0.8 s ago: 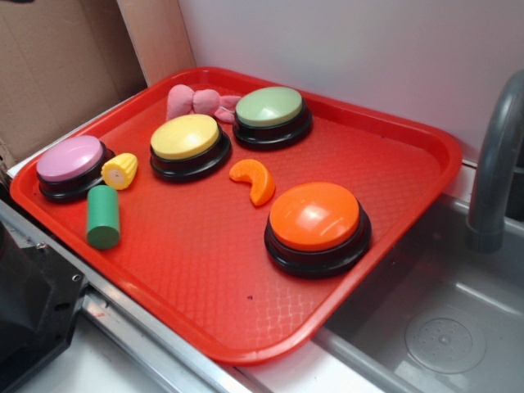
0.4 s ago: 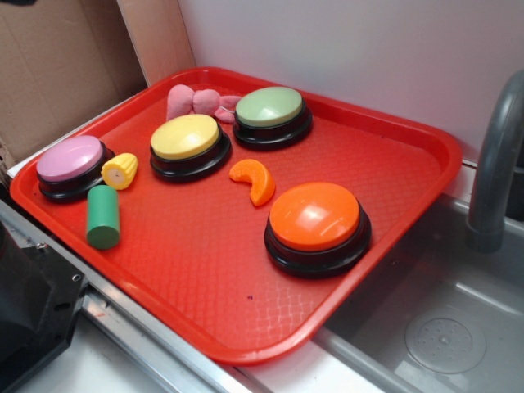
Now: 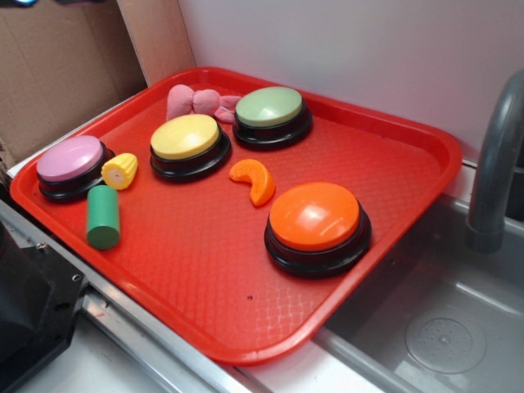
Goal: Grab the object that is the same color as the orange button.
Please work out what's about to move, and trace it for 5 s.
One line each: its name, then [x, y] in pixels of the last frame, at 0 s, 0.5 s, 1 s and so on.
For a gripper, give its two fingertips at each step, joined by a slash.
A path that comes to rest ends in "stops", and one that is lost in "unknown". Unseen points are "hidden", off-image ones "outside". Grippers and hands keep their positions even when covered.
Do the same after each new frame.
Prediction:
orange toy fruit slice: [254, 181] [254, 181] [254, 181] [254, 181] [254, 181] [255, 181] [257, 181] [237, 157] [203, 119] [168, 82] [147, 59]
robot's right gripper: [38, 12]/[93, 8] [158, 68]/[233, 45] [214, 127]/[283, 105] [231, 165]/[290, 141] [246, 194]/[303, 171] [252, 197]/[297, 177] [256, 195]/[287, 182] [250, 189]/[283, 180] [234, 148]/[267, 142] [192, 92]/[221, 97] [134, 49]/[160, 53]

